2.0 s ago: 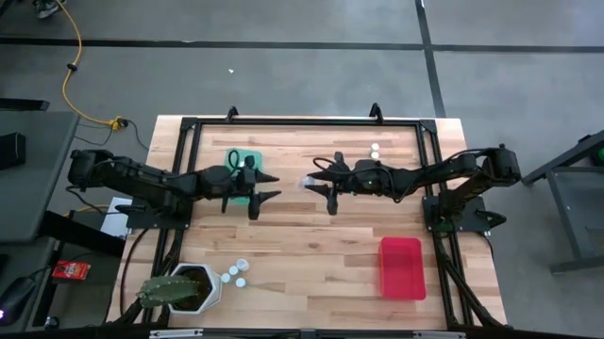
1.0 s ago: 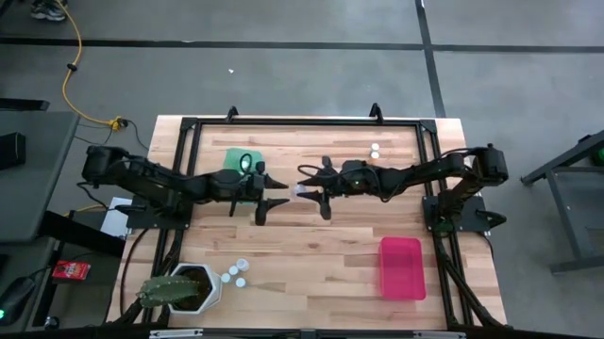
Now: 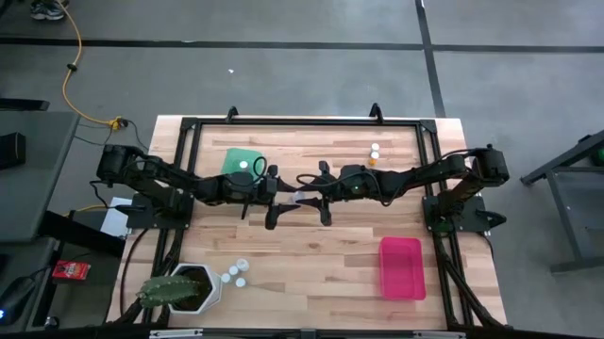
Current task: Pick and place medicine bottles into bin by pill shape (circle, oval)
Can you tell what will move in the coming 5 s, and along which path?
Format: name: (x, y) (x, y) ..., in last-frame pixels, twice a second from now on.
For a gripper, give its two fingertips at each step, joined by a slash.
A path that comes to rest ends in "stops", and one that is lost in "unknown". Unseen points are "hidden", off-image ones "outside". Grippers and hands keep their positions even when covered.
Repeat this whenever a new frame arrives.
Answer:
bottle of purple pills: (295, 198) (296, 197) (282, 187) (264, 175) (243, 176) (241, 176) hidden hidden hidden hidden hidden
robot's left gripper: (300, 191)/(300, 205) (300, 194)/(300, 203) (293, 188)/(294, 197) (264, 172)/(268, 179) (243, 174)/(248, 181) (240, 176)/(246, 181) (233, 181)/(239, 186) (233, 180)/(240, 186) (233, 175)/(240, 181) (260, 165)/(266, 173) (268, 174)/(270, 185)
robot's right gripper: (297, 200)/(297, 193) (297, 200)/(297, 192) (297, 199)/(298, 183) (305, 191)/(309, 174) (312, 183)/(317, 167) (341, 168)/(349, 154) (341, 169)/(348, 155) (341, 169)/(348, 155) (341, 169)/(348, 155) (341, 169)/(348, 155) (347, 159)/(358, 149)

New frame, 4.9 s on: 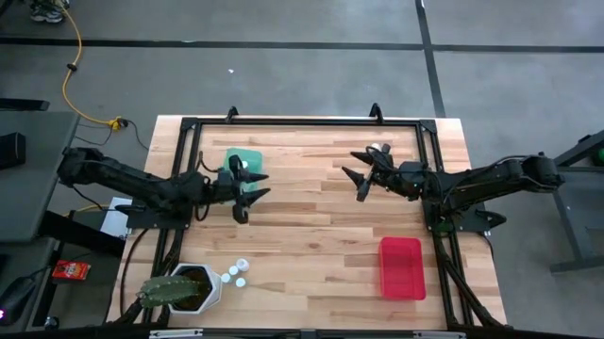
bottle of orange pills: hidden hidden hidden hidden hidden hidden (321, 189) (328, 206) (362, 244) hidden hidden
robot's right gripper: (342, 166)/(350, 153) (374, 153)/(389, 150) (370, 155)/(384, 153) (367, 156)/(379, 153) (369, 156)/(375, 155) (336, 166)/(340, 161) (321, 185)/(322, 180) (321, 208)/(321, 201) (370, 254)/(371, 248) (395, 256)/(398, 251) (392, 258)/(396, 252)

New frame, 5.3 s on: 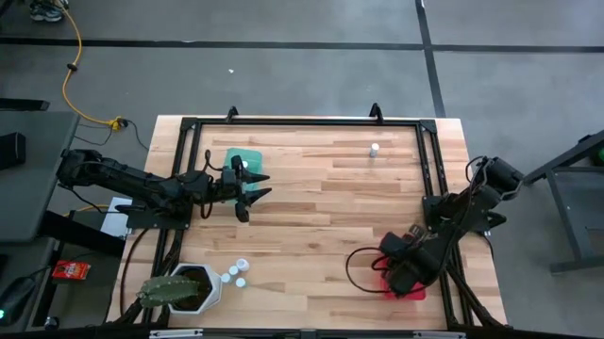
bottle of dark pills: (374, 151) (374, 151) (374, 151) (374, 151) hidden hidden hidden hidden hidden hidden (331, 161)
robot's right gripper: (394, 256)/(401, 245) (380, 226)/(388, 215) (343, 207)/(348, 195) (334, 185)/(338, 173) (362, 148)/(372, 144) (368, 145)/(379, 144) (367, 147)/(380, 146) (368, 147)/(381, 146) (370, 147)/(378, 146) (367, 144)/(373, 142) (333, 154)/(336, 150)

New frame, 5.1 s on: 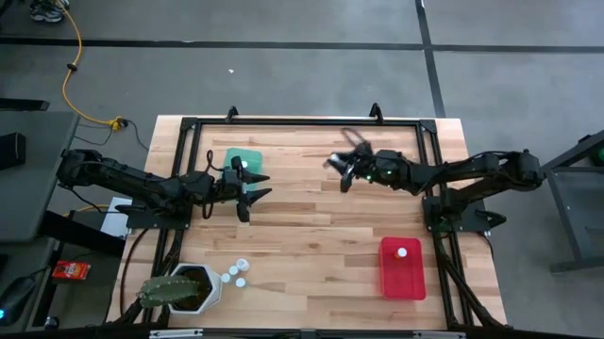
bottle of dark pills: (331, 161) (302, 191) (297, 198) (296, 199) (296, 199) (296, 200) (296, 200) (296, 200) (282, 189) (266, 179) (247, 173)
robot's left gripper: (270, 178)/(272, 189) (288, 188)/(289, 198) (292, 194)/(292, 206) (293, 195)/(293, 208) (303, 201)/(302, 214) (303, 201)/(303, 212) (303, 201)/(303, 207) (303, 200)/(303, 206) (300, 197)/(301, 203) (270, 178)/(272, 183) (246, 171)/(250, 174)
robot's right gripper: (327, 161)/(330, 156) (300, 193)/(302, 187) (297, 200)/(298, 193) (294, 202)/(295, 195) (293, 203)/(294, 196) (294, 204)/(294, 197) (294, 204)/(294, 197) (293, 204)/(294, 196) (291, 196)/(295, 179) (322, 172)/(332, 158) (341, 163)/(349, 151)

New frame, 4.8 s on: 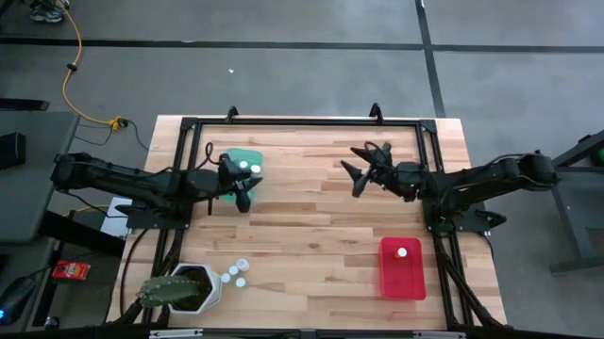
bottle of dark pills: (254, 172) (237, 173) (240, 176) hidden hidden hidden hidden hidden (243, 181) stops
robot's left gripper: (259, 173)/(262, 178) (237, 177)/(240, 180) (237, 177)/(241, 180) (242, 166)/(249, 171) (269, 181)/(270, 191) (269, 182)/(270, 191) (272, 194)/(274, 203) (250, 254)/(251, 265) (249, 257)/(249, 275) (243, 254)/(245, 270) (241, 258)/(243, 274)
robot's right gripper: (341, 162)/(350, 150) (340, 162)/(349, 151) (340, 162)/(349, 151) (340, 162)/(349, 151) (336, 177)/(340, 163) stops

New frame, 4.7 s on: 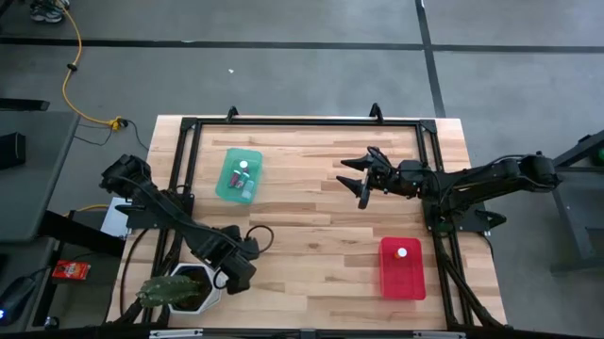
white pill bottle: hidden hidden hidden hidden (283, 220) (308, 190) (307, 191) (307, 190) (307, 189) (310, 189) (320, 186)
robot's left gripper: (242, 256)/(245, 272) (243, 257)/(245, 273) (243, 259)/(244, 271) (245, 260)/(245, 268) (282, 215)/(283, 223) (301, 182)/(303, 189) (301, 186)/(301, 193) (301, 185)/(301, 192) (301, 185)/(301, 192) (300, 183)/(301, 193) (287, 176)/(288, 190)
robot's right gripper: (336, 176)/(341, 162) (336, 176)/(341, 162) (336, 176)/(341, 162) (336, 176)/(341, 162) (336, 177)/(341, 163) (335, 187)/(338, 171) (328, 193)/(329, 176) (312, 201)/(311, 185) (311, 199)/(310, 184) (311, 196)/(310, 187) (327, 191)/(328, 182)

